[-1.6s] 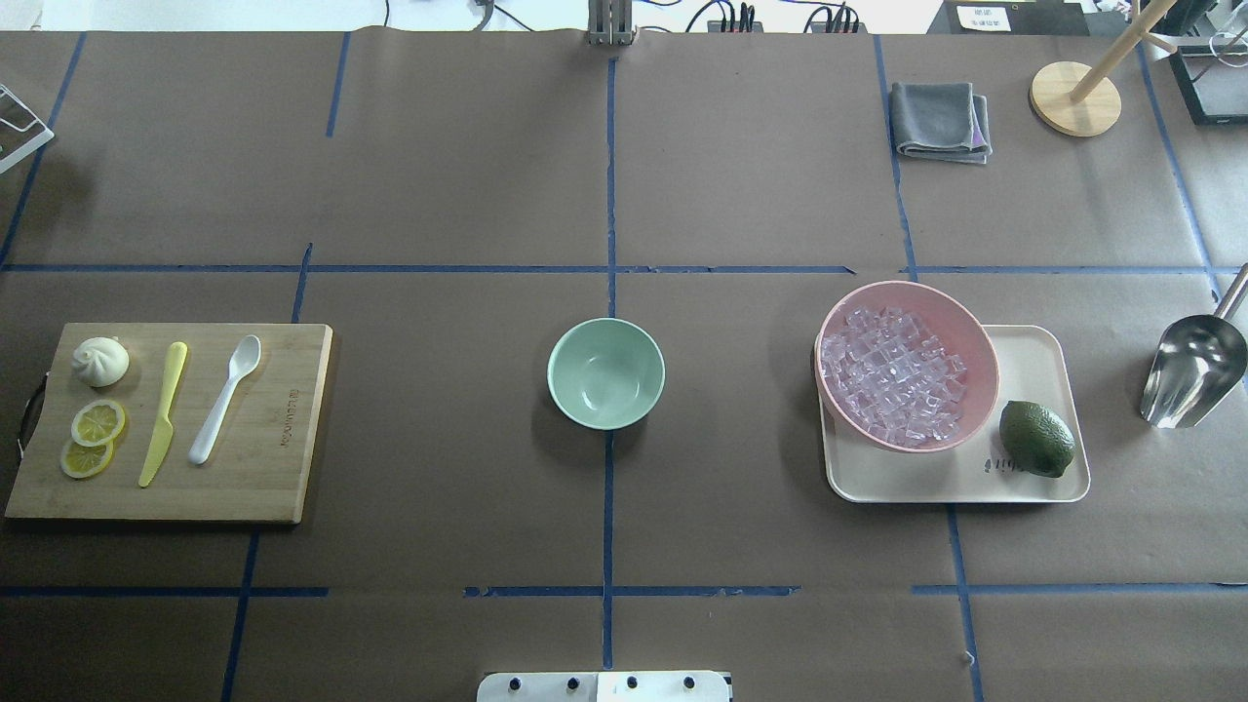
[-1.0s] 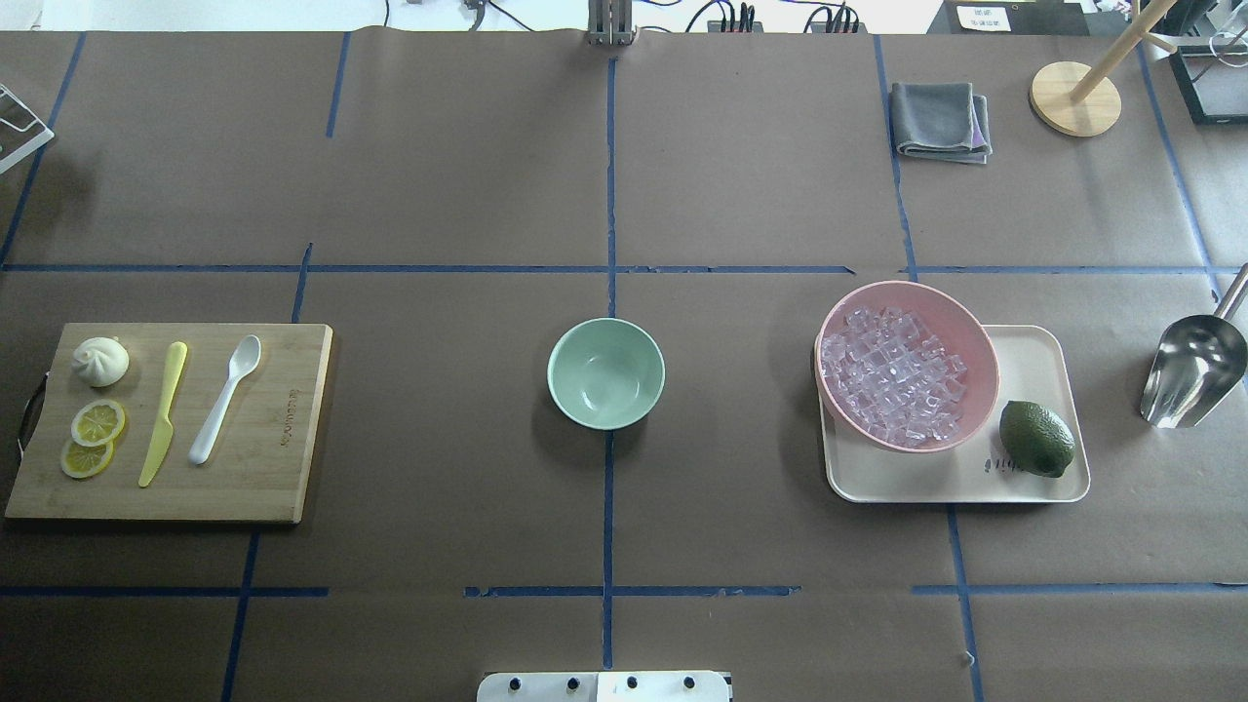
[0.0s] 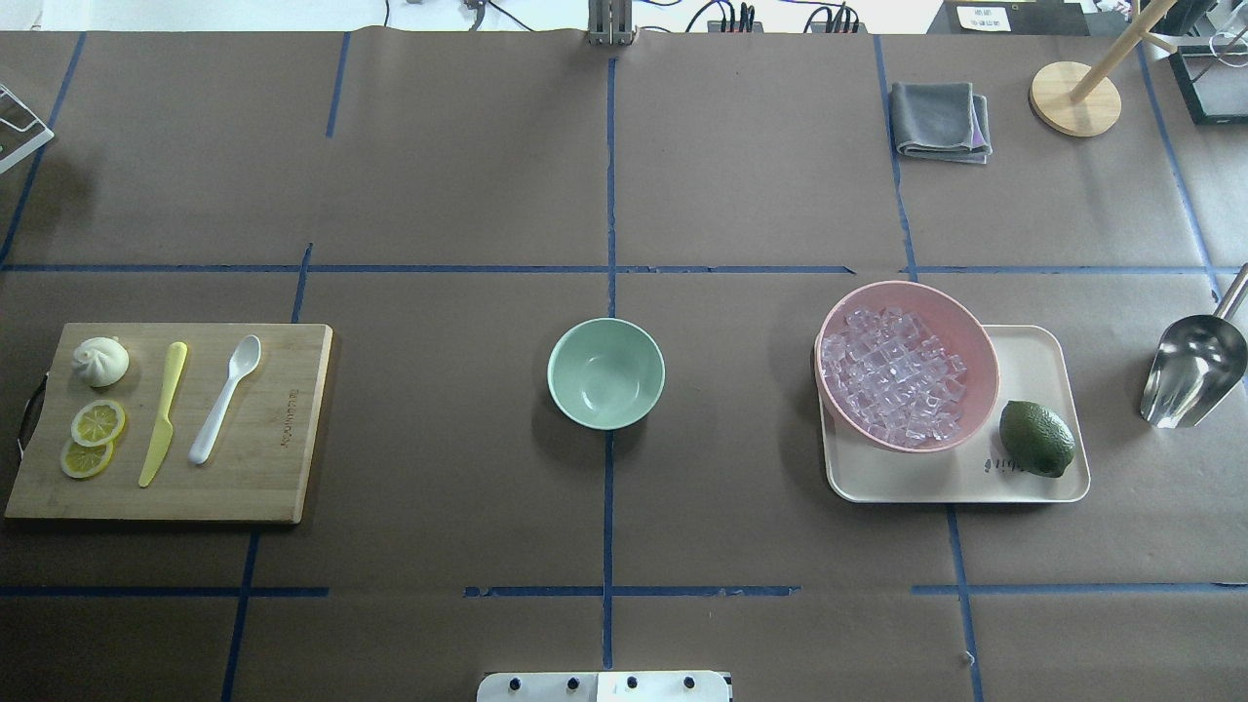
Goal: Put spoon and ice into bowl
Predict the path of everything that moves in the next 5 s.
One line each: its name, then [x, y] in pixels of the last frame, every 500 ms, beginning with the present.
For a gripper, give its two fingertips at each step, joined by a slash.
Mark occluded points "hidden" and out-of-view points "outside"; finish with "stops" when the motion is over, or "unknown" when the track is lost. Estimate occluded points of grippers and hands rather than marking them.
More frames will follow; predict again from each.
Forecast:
white plastic spoon: [226, 396] [226, 396] [226, 396] [226, 396] [226, 396] [225, 396] [271, 377] [409, 389] [579, 415] [611, 410] [611, 402]
robot's left gripper: outside outside [148, 364]/[207, 390] [189, 382]/[244, 410] [201, 386]/[251, 412] [221, 398]/[237, 407] [251, 388]/[261, 392] [422, 394]/[434, 394] [574, 413]/[587, 410] [607, 409]/[620, 406] [583, 401]/[642, 387]

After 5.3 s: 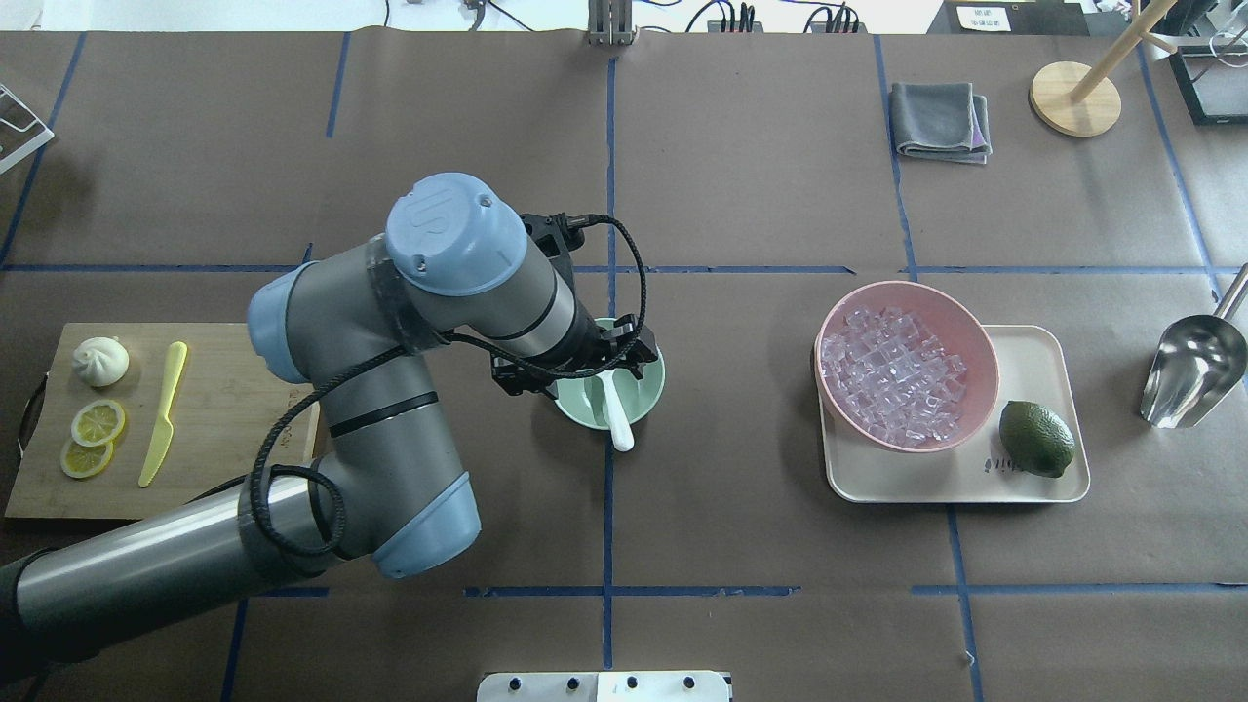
clear ice cube: [885, 378] [885, 378] [885, 378] [885, 378] [885, 378] [885, 378] [885, 378] [887, 372] [845, 348] [702, 347] [604, 355]
robot's left gripper: [554, 392]/[631, 373] [422, 402]/[500, 386] [308, 404]/[386, 394] [298, 402]/[377, 392] [298, 400]/[377, 391] [298, 400]/[377, 390] [297, 399]/[376, 390] [298, 399]/[377, 389] [293, 399]/[373, 389] [264, 402]/[344, 391] [261, 402]/[341, 392]
robot's right gripper: outside [1128, 301]/[1202, 302] [935, 324]/[1012, 335] [876, 354]/[947, 351] [870, 383]/[934, 367] [873, 394]/[930, 379] [880, 389]/[928, 374] [893, 382]/[916, 374] [860, 357]/[877, 353] [708, 369]/[726, 370] [620, 372]/[639, 375]

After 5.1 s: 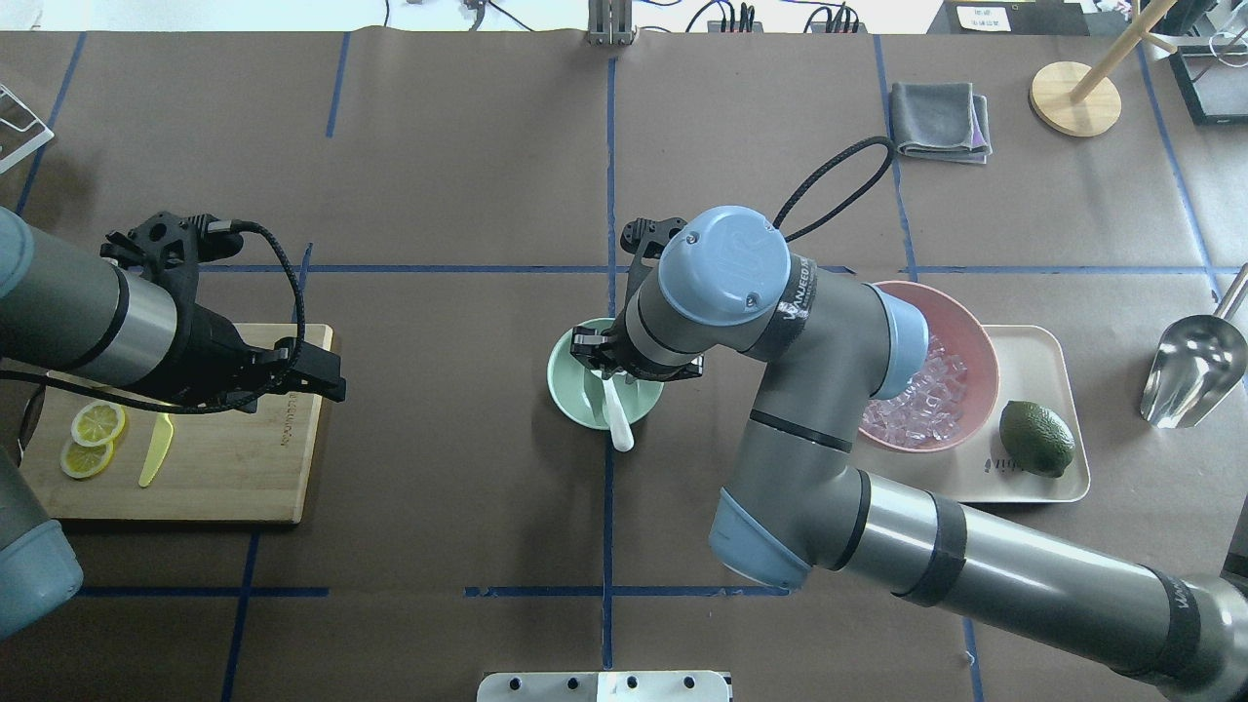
robot's left gripper: [260, 402]/[341, 392] [261, 401]/[341, 391] [242, 393]/[324, 382] [120, 388]/[202, 394] outside/[9, 346] outside outside outside outside outside outside
robot's right gripper: [609, 372]/[627, 375] [591, 373]/[627, 378] [633, 336]/[705, 349] [884, 271]/[958, 283] [1144, 279]/[1218, 281] outside outside outside outside stops

